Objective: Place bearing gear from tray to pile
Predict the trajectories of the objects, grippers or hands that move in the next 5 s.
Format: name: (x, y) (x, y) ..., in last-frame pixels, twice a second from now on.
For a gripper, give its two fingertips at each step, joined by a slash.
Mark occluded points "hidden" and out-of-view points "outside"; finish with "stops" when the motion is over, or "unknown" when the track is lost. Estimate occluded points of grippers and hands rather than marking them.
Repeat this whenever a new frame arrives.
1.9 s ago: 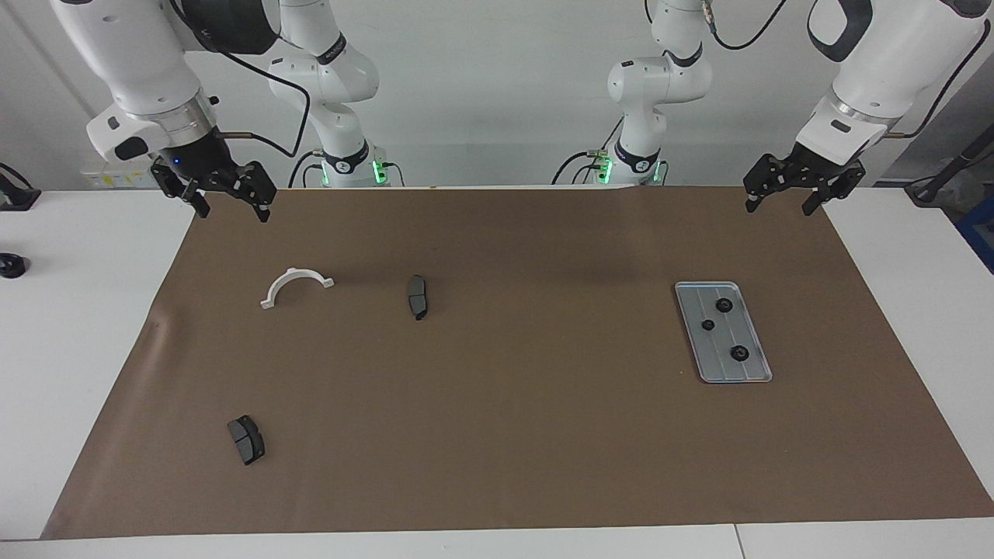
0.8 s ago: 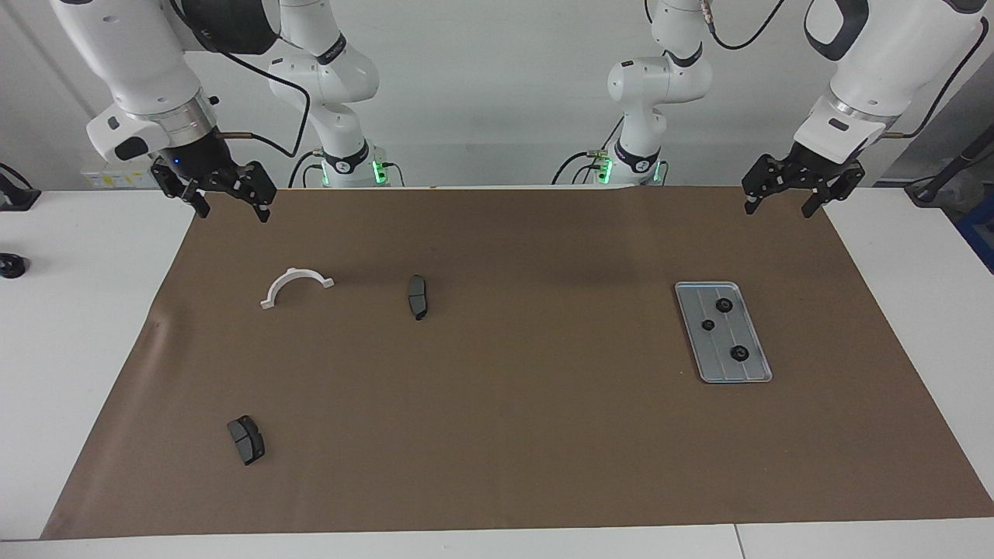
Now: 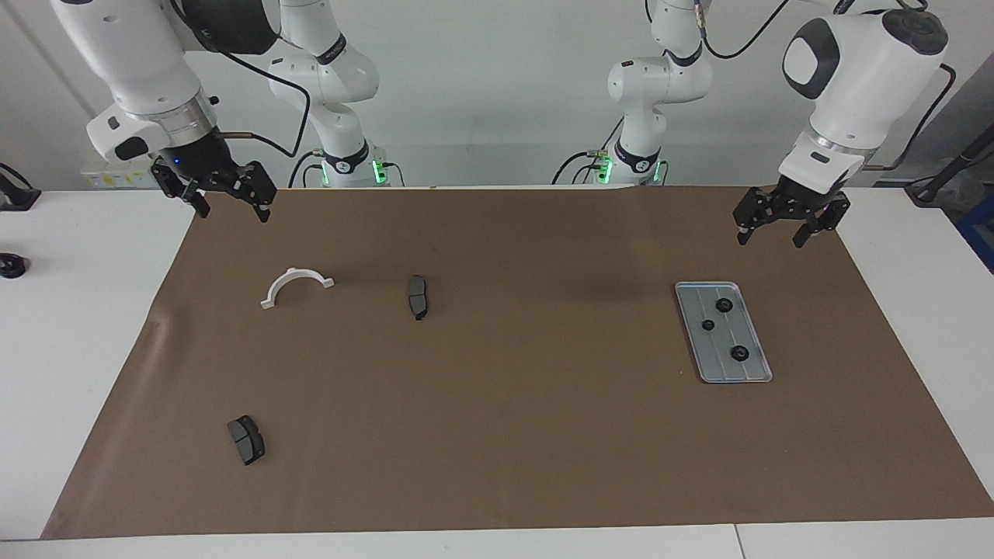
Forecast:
small black bearing gear: (708, 325) (708, 325) (708, 325) (708, 325) (708, 325) (708, 325) (718, 330) (682, 334) (627, 343) (559, 353) (526, 359)
robot's left gripper: (736, 255)/(787, 257) (712, 294)/(758, 296) (697, 322)/(739, 323) (697, 328)/(733, 327) (702, 329)/(720, 328) (702, 328)/(720, 328) (714, 332)/(725, 332) (693, 339)/(705, 339) (600, 349)/(611, 349) (530, 358)/(541, 358) (518, 360)/(535, 360)

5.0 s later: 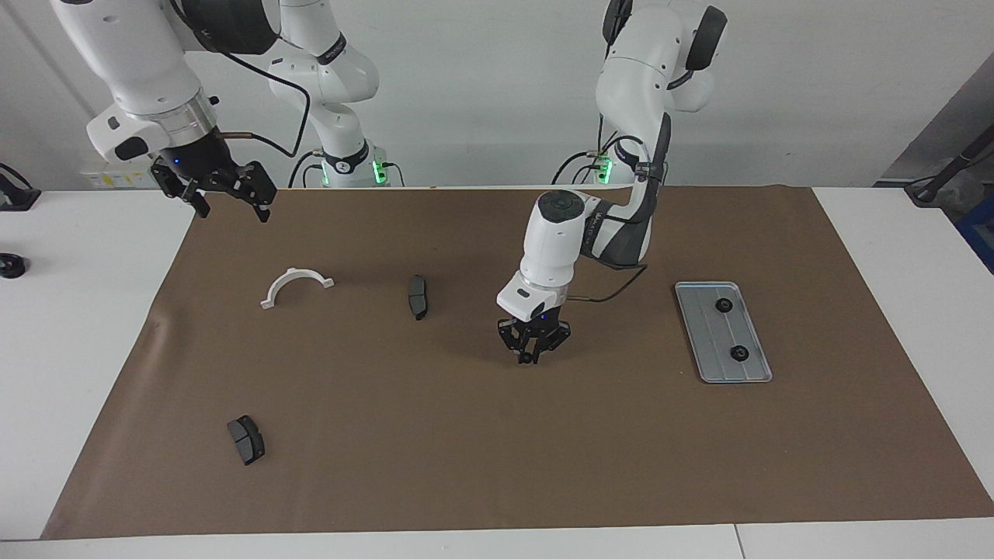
small black bearing gear: (527, 359) (525, 363) (523, 365) (523, 365) (523, 365) (523, 365) (522, 365) (522, 365) (522, 365) (513, 366) (423, 388)
black bearing gear: (724, 304) (724, 304) (724, 304) (724, 304) (724, 304) (724, 304) (724, 304) (725, 305) (729, 309) (710, 318) (644, 334)
robot's left gripper: (519, 360)/(535, 360) (518, 354)/(561, 353) (594, 338)/(639, 337) (693, 328)/(738, 326) (722, 319)/(764, 317) (713, 309)/(749, 307) (713, 310)/(744, 308) (712, 310)/(738, 308) (723, 314)/(738, 313) (703, 322)/(719, 323) (621, 341)/(637, 341)
robot's right gripper: (207, 213)/(263, 217) (217, 223)/(271, 225) (314, 288)/(367, 286) (434, 330)/(481, 327) (488, 364)/(532, 361) (504, 362)/(538, 359) (510, 367)/(527, 365) (510, 368)/(528, 366) (511, 368)/(527, 366) (506, 369)/(517, 368) (393, 393)/(406, 391)

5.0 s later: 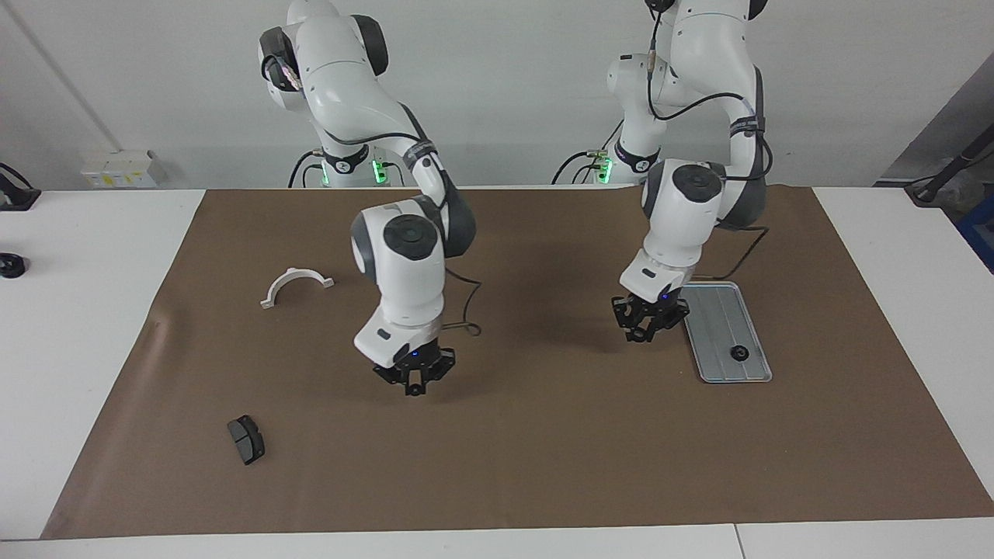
small black bearing gear: (415, 390) (325, 402) (331, 402) stops
black bearing gear: (638, 335) (549, 352) (535, 351) (529, 352) (533, 354) (533, 354) (533, 354) (533, 354) (532, 354) (508, 356) (422, 359)
black bearing gear: (739, 353) (739, 353) (739, 353) (739, 353) (739, 353) (739, 353) (739, 353) (739, 353) (739, 353) (731, 355) (708, 351)
robot's left gripper: (613, 343)/(629, 343) (542, 356)/(558, 356) (518, 354)/(534, 354) (523, 353)/(541, 354) (579, 346)/(625, 344) (688, 362)/(735, 359) (726, 370)/(771, 365) (726, 361)/(766, 356) (724, 361)/(755, 357) (736, 361)/(751, 359) (723, 354)/(738, 353)
robot's right gripper: (381, 394)/(394, 392) (319, 403)/(331, 401) (318, 405)/(348, 400) (335, 374)/(384, 367) (387, 358)/(435, 352) (479, 351)/(523, 346) (506, 352)/(547, 346) (511, 355)/(545, 349) (515, 358)/(544, 352) (519, 359)/(534, 357) (428, 364)/(446, 362)

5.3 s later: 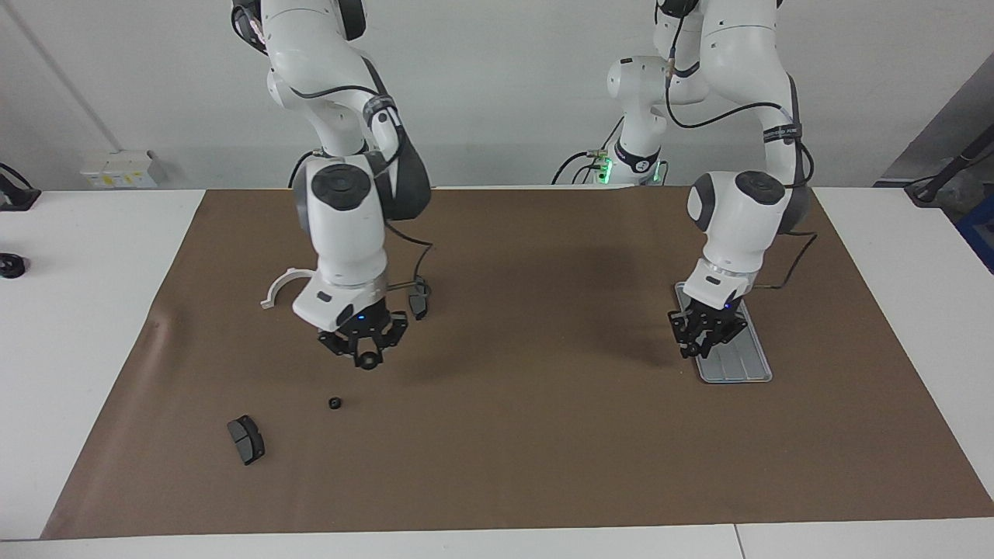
black bearing gear: (368, 360) (286, 363) stops
black bearing gear: (693, 349) (572, 340) (536, 343) (531, 346) (530, 348) (530, 348) (530, 348) (530, 348) (530, 348) (522, 350) (459, 355)
robot's left gripper: (665, 354)/(682, 355) (564, 346)/(579, 347) (523, 349)/(540, 351) (531, 347)/(575, 350) (639, 303)/(687, 302) (702, 270)/(753, 269) (754, 240)/(808, 240) (754, 220)/(808, 222) (750, 208)/(804, 209) stops
robot's right gripper: (326, 363)/(346, 360) (276, 366)/(294, 362) (269, 364)/(294, 359) (272, 362)/(322, 354) (414, 332)/(462, 327) (493, 357)/(537, 353) (509, 351)/(551, 345) (508, 354)/(542, 349) (513, 353)/(540, 349) (521, 351)/(536, 349) (464, 365)/(480, 363)

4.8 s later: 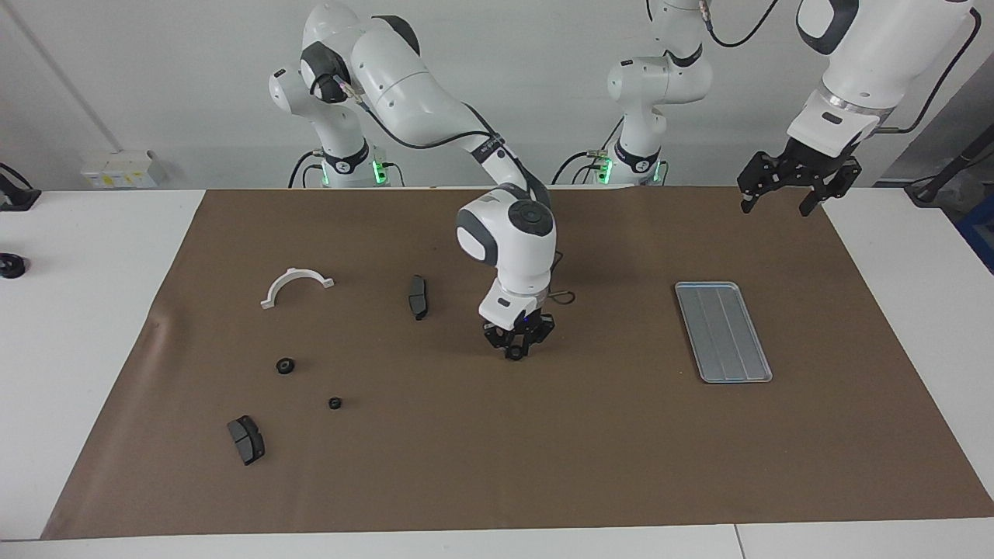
black bearing gear: (514, 353) (396, 356) (343, 330) stops
robot's right gripper: (507, 355)/(522, 353) (385, 357)/(403, 355) (333, 335)/(349, 332) (325, 332)/(344, 328) (304, 336)/(350, 332) (261, 306)/(314, 308) (217, 226)/(270, 232) (209, 208)/(260, 215) (210, 209)/(264, 212) stops

